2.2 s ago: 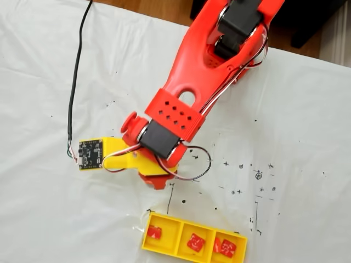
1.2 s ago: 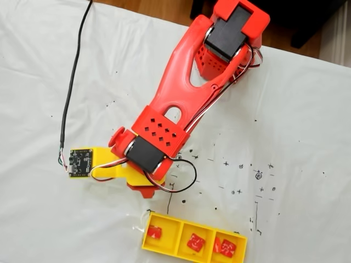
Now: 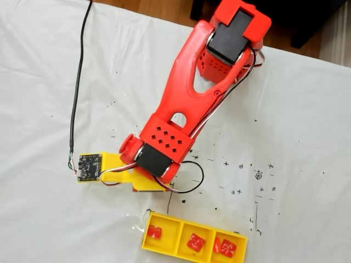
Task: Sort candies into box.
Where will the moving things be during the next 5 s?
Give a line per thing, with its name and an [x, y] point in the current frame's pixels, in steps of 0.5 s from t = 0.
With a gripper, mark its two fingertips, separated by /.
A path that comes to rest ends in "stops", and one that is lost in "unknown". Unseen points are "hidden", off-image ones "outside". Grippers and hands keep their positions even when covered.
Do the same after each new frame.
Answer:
red and yellow robot gripper: [152, 180]/[152, 169] [173, 190]/[173, 179] [205, 202]/[205, 190] [215, 235]/[214, 223] [207, 240]/[207, 228] [199, 245]/[199, 234] [200, 257]/[199, 234] [200, 260]/[199, 235] [184, 228]/[183, 208] [164, 189]/[164, 175] [144, 149]/[144, 141]

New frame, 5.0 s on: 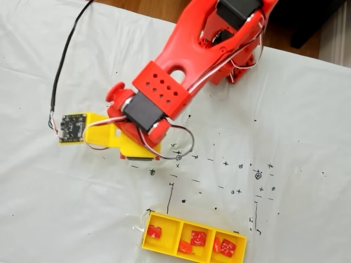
red and yellow robot gripper: [144, 149]/[144, 141] [138, 164]/[138, 137] [139, 163]/[138, 138] [137, 164]/[138, 139] [136, 165]/[137, 140] [136, 162]/[137, 142] [139, 161]/[140, 150] [149, 192]/[151, 180] [160, 222]/[161, 211] [161, 237]/[163, 225] [164, 241]/[166, 230]

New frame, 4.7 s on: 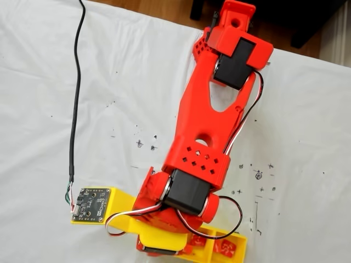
red and yellow robot gripper: [161, 243]/[163, 231] [165, 240]/[167, 229] [166, 240]/[168, 228] [165, 254]/[168, 228] [164, 256]/[168, 228] [175, 214]/[177, 201] [202, 161]/[202, 155] [215, 136]/[214, 131] [218, 136]/[216, 131] [225, 134]/[223, 131] [249, 127]/[243, 126]

